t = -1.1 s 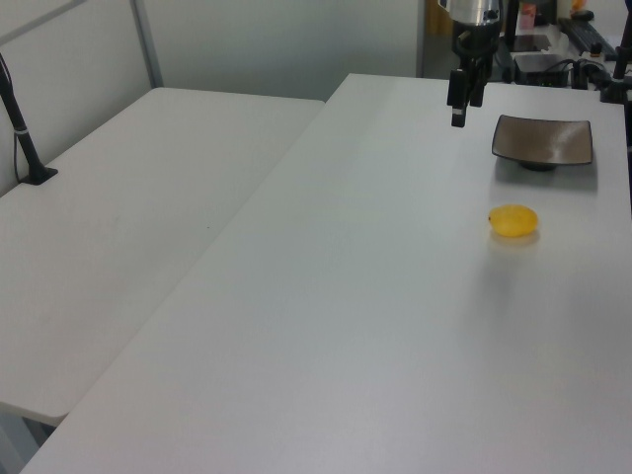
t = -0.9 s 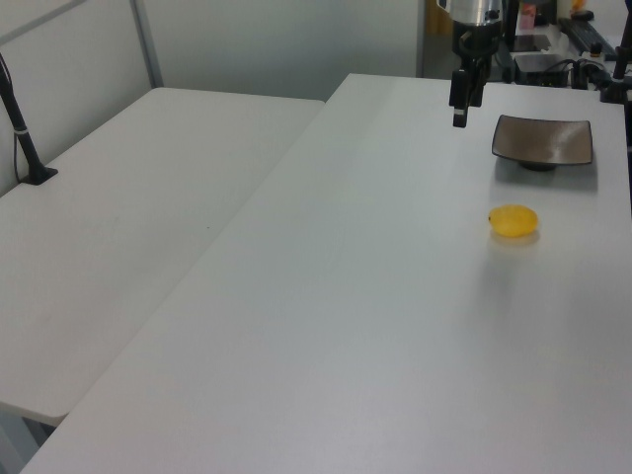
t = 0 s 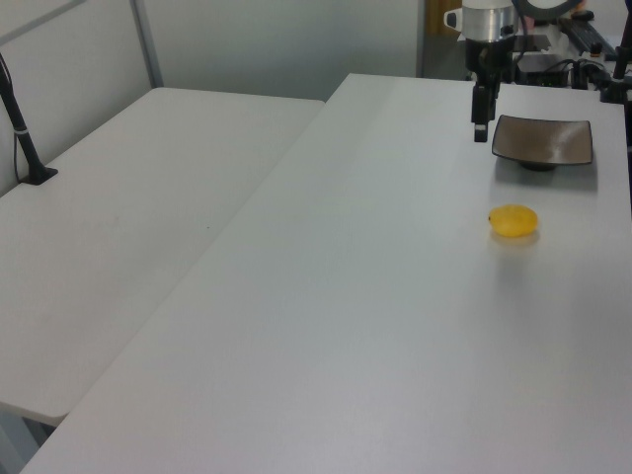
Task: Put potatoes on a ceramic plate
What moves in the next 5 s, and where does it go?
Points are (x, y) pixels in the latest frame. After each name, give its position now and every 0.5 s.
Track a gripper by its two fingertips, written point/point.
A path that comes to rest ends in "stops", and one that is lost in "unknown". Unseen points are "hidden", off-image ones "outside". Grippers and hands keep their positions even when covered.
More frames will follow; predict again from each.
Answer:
yellow potato: (513, 220) (513, 220) (513, 220) (513, 220) (513, 220) (509, 212) (503, 197) (506, 167) (519, 142) (529, 134) (534, 143)
gripper: (490, 122)/(482, 142) (510, 143)/(510, 166) (513, 165)/(515, 190) (513, 187)/(520, 212) (510, 202)/(519, 227) (511, 209)/(518, 227) (503, 188)/(508, 206) (507, 159)/(509, 177) (521, 135)/(525, 151) (529, 126)/(532, 142) (526, 119)/(529, 140)

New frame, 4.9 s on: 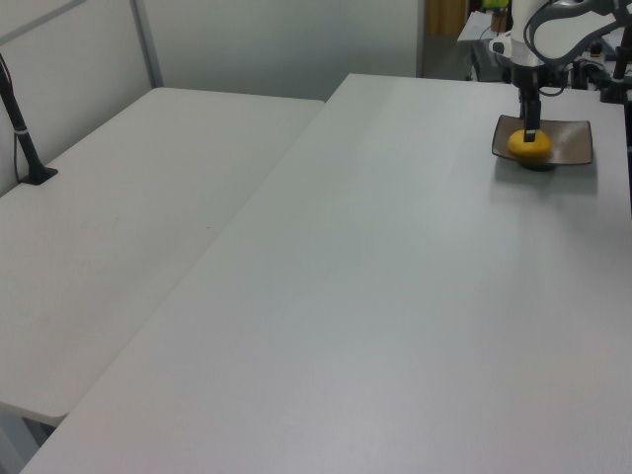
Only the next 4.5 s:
yellow potato: (530, 144) (545, 139) (550, 141) stops
gripper: (526, 120)/(530, 141) (527, 113)/(530, 134) (528, 93)/(526, 107) (520, 83)/(512, 97) (506, 72)/(492, 87) (483, 80)/(464, 99) (480, 90)/(461, 109) (480, 91)/(462, 110) (476, 97)/(457, 114) (477, 101)/(457, 117)

